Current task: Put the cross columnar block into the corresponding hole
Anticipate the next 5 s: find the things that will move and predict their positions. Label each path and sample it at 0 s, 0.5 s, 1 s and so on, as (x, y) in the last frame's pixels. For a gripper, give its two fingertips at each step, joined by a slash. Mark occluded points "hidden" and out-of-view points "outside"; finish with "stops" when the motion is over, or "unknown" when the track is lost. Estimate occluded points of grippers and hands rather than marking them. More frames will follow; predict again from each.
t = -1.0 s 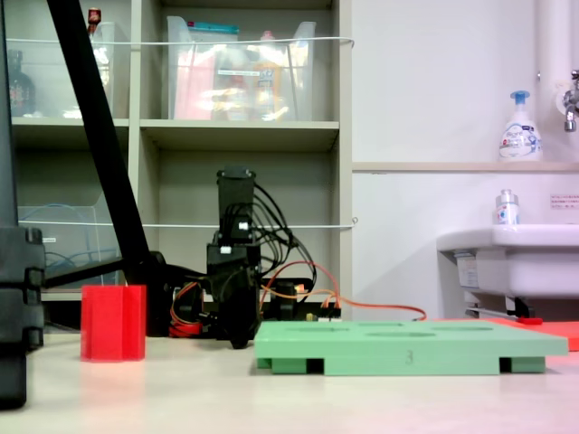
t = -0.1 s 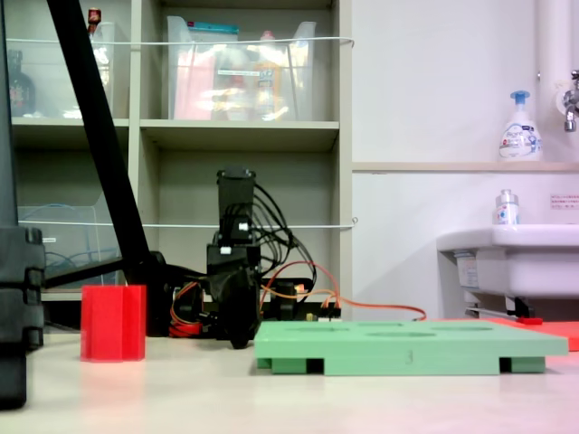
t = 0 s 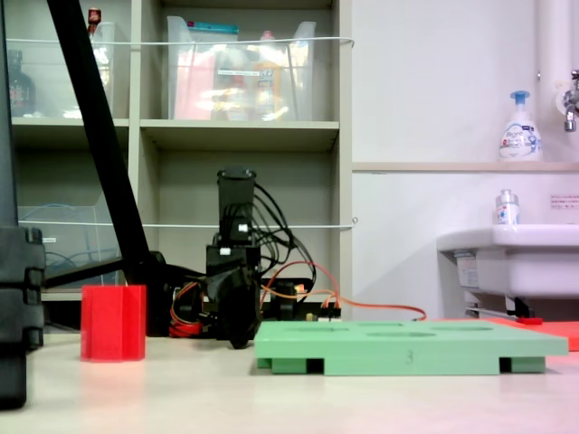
red cross-shaped columnar block: (113, 324) (113, 324) (113, 324) (113, 324) (113, 324) (115, 323) (123, 319) (132, 315) (235, 289) (330, 266) (327, 280)
black robot gripper: (236, 346)/(242, 346) (161, 295)/(207, 326) (123, 211)/(194, 232) (88, 237)/(178, 286) (66, 272)/(167, 318) (48, 286)/(162, 333) (76, 288)/(167, 318) (103, 290)/(173, 304) (204, 268)/(273, 278) (298, 249)/(367, 254) (295, 263)/(365, 269)

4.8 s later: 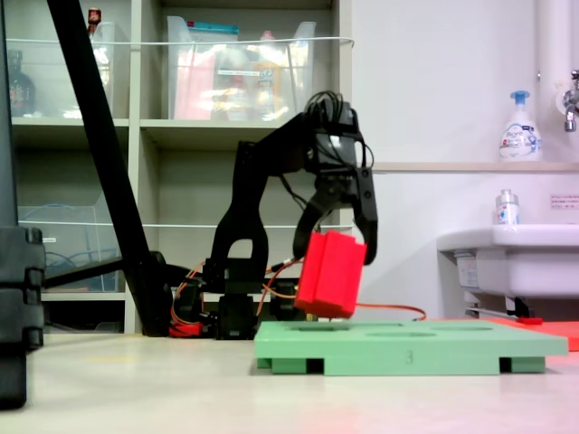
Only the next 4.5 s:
red cross-shaped columnar block: (330, 275) (323, 288) (320, 290) (323, 305) (319, 316) (318, 318) (316, 320) stops
black robot gripper: (298, 258)/(368, 263) (290, 270)/(361, 278) (289, 273)/(360, 280) (289, 292)/(360, 300) (275, 312)/(353, 315) (248, 283)/(314, 299) (220, 255)/(276, 283) (193, 226)/(237, 268) (229, 346)/(233, 346) (228, 347)/(233, 347)

